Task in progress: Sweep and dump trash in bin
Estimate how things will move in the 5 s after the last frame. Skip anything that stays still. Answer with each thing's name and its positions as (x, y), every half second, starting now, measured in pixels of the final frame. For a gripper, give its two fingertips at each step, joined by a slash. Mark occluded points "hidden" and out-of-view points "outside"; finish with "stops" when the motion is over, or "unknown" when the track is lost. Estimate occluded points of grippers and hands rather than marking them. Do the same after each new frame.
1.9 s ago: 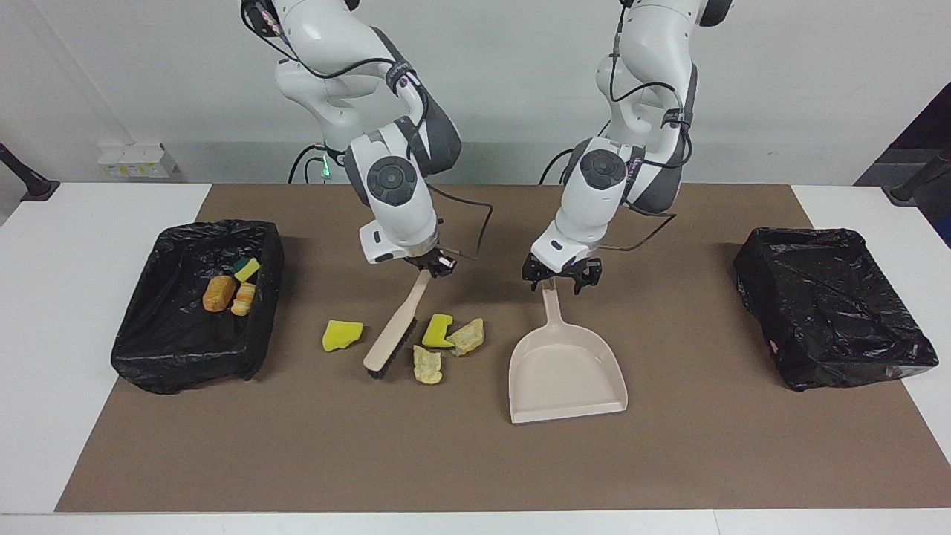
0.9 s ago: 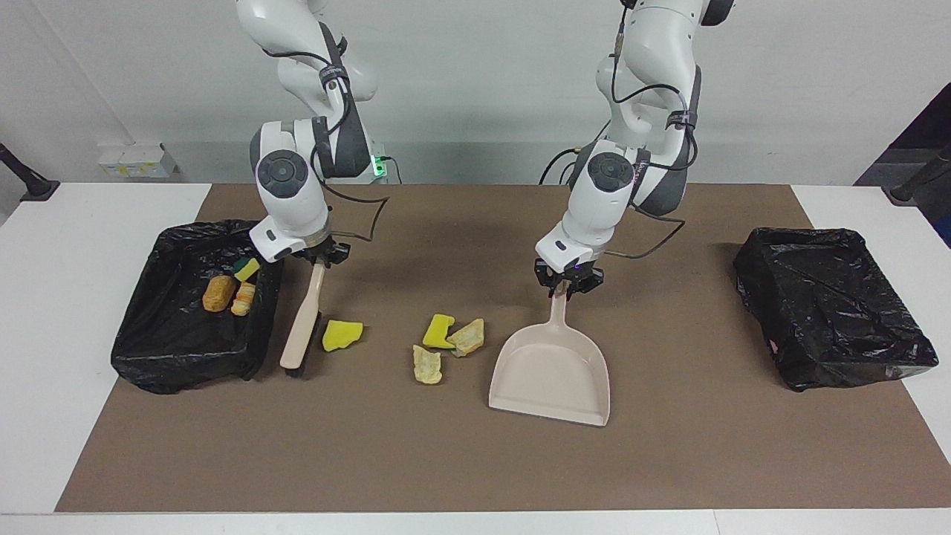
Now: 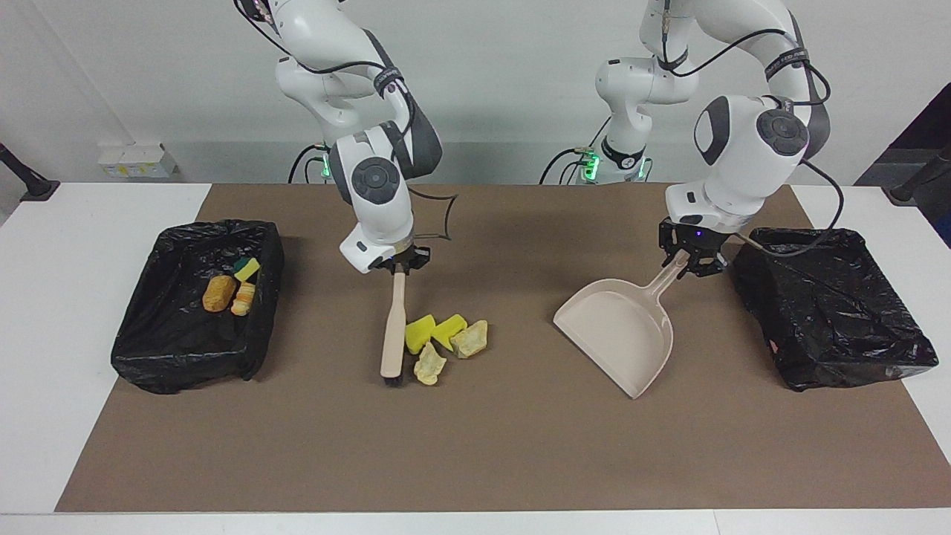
beige hand brush: (394, 328) (426, 333) (465, 324) (491, 312) (518, 289) (543, 270) (552, 271) (543, 259) (530, 242) stops
beige dustpan: (620, 327) (606, 306) (582, 306) (575, 306) (575, 306) (576, 307) (578, 308) (580, 309) (582, 310) (591, 311) (626, 299)
yellow-green sponge piece: (419, 333) (447, 320) (483, 306) (505, 293) (527, 278) (543, 261) (554, 257) stops
yellow-green sponge piece: (449, 330) (474, 314) (513, 300) (520, 281) (536, 267) (562, 256) (575, 254) (582, 253) stops
pale bread piece: (429, 364) (450, 363) (489, 351) (516, 339) (543, 317) (566, 305) (569, 305) (564, 309) (566, 310) (576, 313) (610, 300)
tan bread wedge: (470, 339) (484, 337) (507, 332) (531, 317) (558, 300) (578, 289) (582, 290) (579, 292) (580, 292) (590, 294) (624, 282)
robot's left gripper: (667, 266)/(680, 276) (664, 259)/(674, 271) (635, 263)/(644, 274) (632, 263)/(641, 274) (632, 263)/(641, 274) (633, 263)/(642, 274) (636, 263)/(645, 274) (629, 257)/(650, 278) (617, 268)/(633, 285) (624, 274)/(633, 284) (694, 257)/(703, 268)
robot's right gripper: (394, 272)/(405, 273) (424, 276)/(436, 276) (463, 269)/(474, 268) (499, 245)/(510, 244) (519, 223)/(530, 221) (530, 208)/(541, 205) (540, 222)/(552, 219) (530, 200)/(541, 199) (520, 186)/(532, 186) stops

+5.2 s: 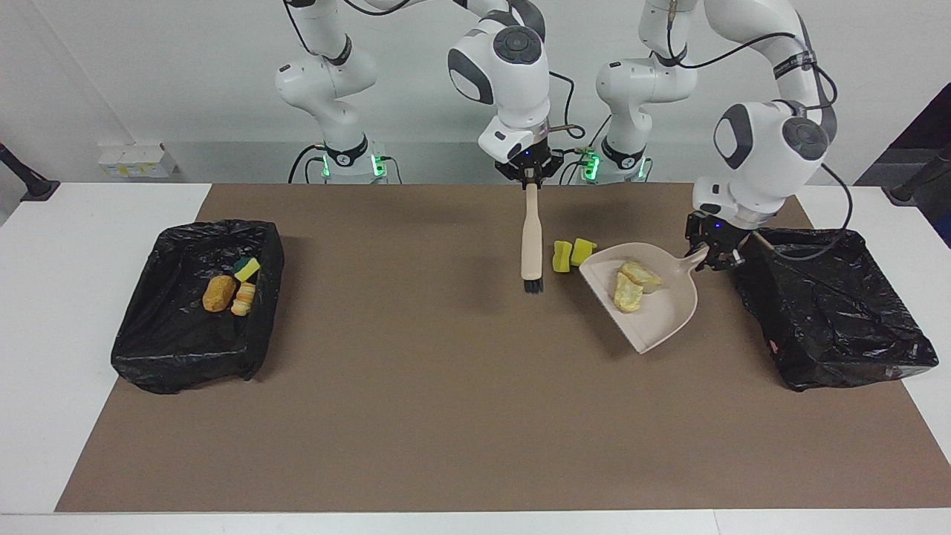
beige hand brush: (532, 239) (530, 232) (535, 234) (554, 243) (575, 246) (581, 242) (575, 242) (554, 234) (518, 219) (511, 220) (511, 223)
beige dustpan: (643, 291) (673, 268) (662, 260) (638, 255) (617, 258) (604, 262) (609, 267) (628, 268) (690, 268) (794, 285) (872, 293)
yellow-green sponge piece: (562, 256) (562, 256) (562, 256) (571, 256) (587, 253) (593, 248) (590, 250) (598, 252) (658, 254) (758, 275) (842, 291)
yellow-green sponge piece: (582, 253) (584, 254) (584, 254) (592, 255) (605, 252) (610, 244) (609, 246) (617, 253) (682, 252) (783, 267) (866, 281)
pale bread piece: (627, 293) (655, 271) (645, 264) (628, 260) (625, 266) (623, 268) (620, 274) (637, 274) (705, 275) (811, 290) (901, 297)
tan bread wedge: (642, 275) (671, 251) (660, 246) (638, 242) (623, 242) (618, 238) (617, 241) (628, 242) (683, 238) (769, 250) (852, 262)
robot's left gripper: (716, 245)/(725, 256) (723, 232)/(731, 242) (697, 227)/(703, 237) (678, 230)/(684, 240) (650, 232)/(657, 242) (650, 236)/(658, 245) (654, 237)/(663, 247) (661, 238)/(670, 248) (719, 223)/(731, 233) (816, 231)/(832, 239) (899, 238)/(918, 245)
robot's right gripper: (524, 186)/(535, 185) (522, 181)/(533, 181) (536, 198)/(546, 198) (558, 208)/(568, 207) (577, 194)/(587, 193) (567, 200)/(577, 199) (549, 198)/(560, 197) (530, 185)/(541, 185) (507, 172)/(517, 172) (502, 177)/(512, 178) (505, 184)/(515, 184)

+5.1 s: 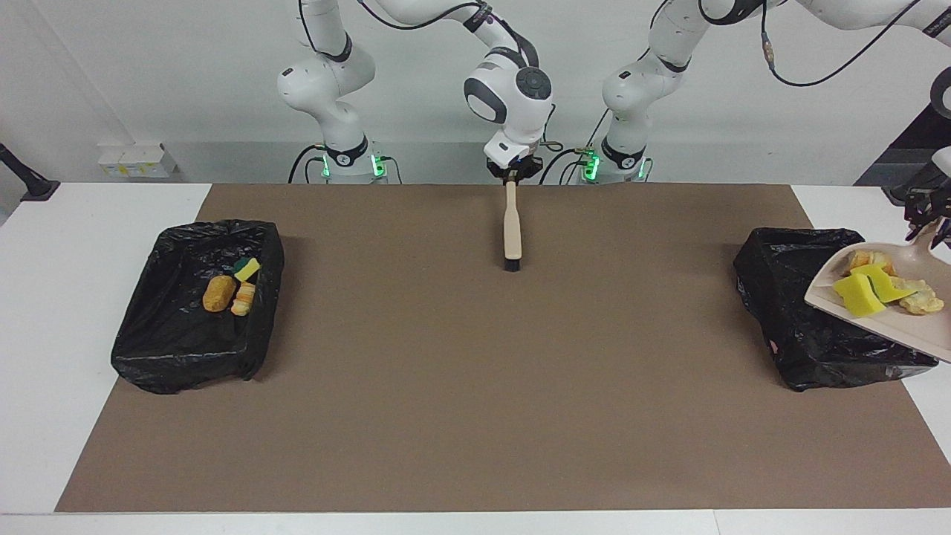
beige dustpan: (887, 294) (900, 274) (903, 271) (915, 272) (919, 270) (902, 274) (843, 298) (689, 330) (528, 342) stops
yellow-green sponge piece: (859, 294) (866, 268) (850, 269) (793, 268) stops
yellow-green sponge piece: (883, 284) (891, 266) (880, 267) (814, 276) stops
pale bread piece: (920, 299) (929, 277) (917, 276) (835, 301) (823, 305) stops
tan bread wedge: (869, 265) (896, 245) (895, 253) (844, 273) (831, 279) (831, 279) hidden (831, 279) stops
robot's left gripper: (913, 236)/(932, 243) outside outside outside outside (943, 230)/outside (779, 258)/(798, 263) (583, 272)/(598, 274) (522, 291)/(536, 292) (515, 289)/(529, 290) (512, 286)/(546, 289)
robot's right gripper: (505, 184)/(515, 185) (498, 193)/(522, 195) (445, 183)/(481, 189) (363, 174)/(407, 182) (305, 182)/(354, 190) (284, 198)/(336, 204) (277, 198)/(328, 205) (271, 197)/(323, 205) (267, 193)/(319, 201) (260, 187)/(312, 195) (252, 186)/(303, 194)

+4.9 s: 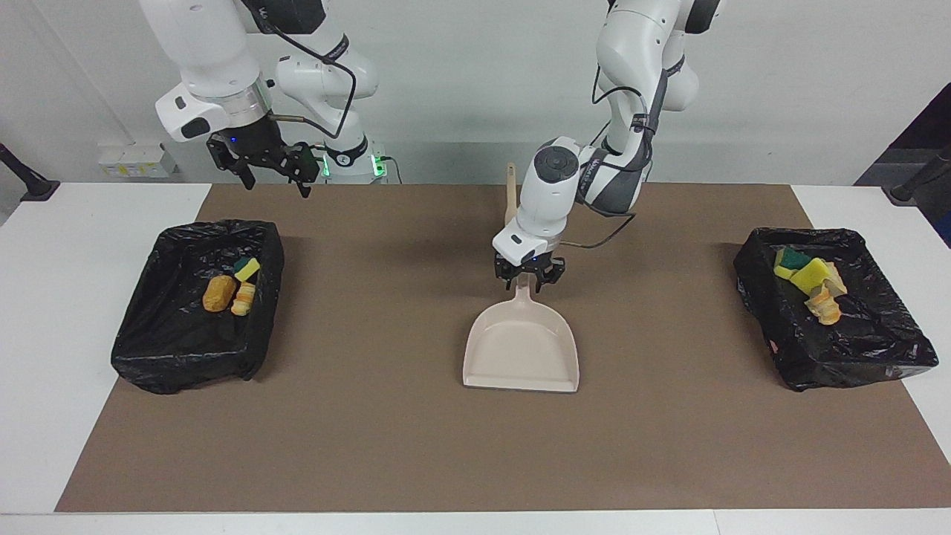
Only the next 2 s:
robot's left gripper: (510, 288)/(537, 291) (572, 278)/(615, 278) (677, 243)/(723, 245) (715, 188)/(767, 189) (720, 170)/(773, 171)

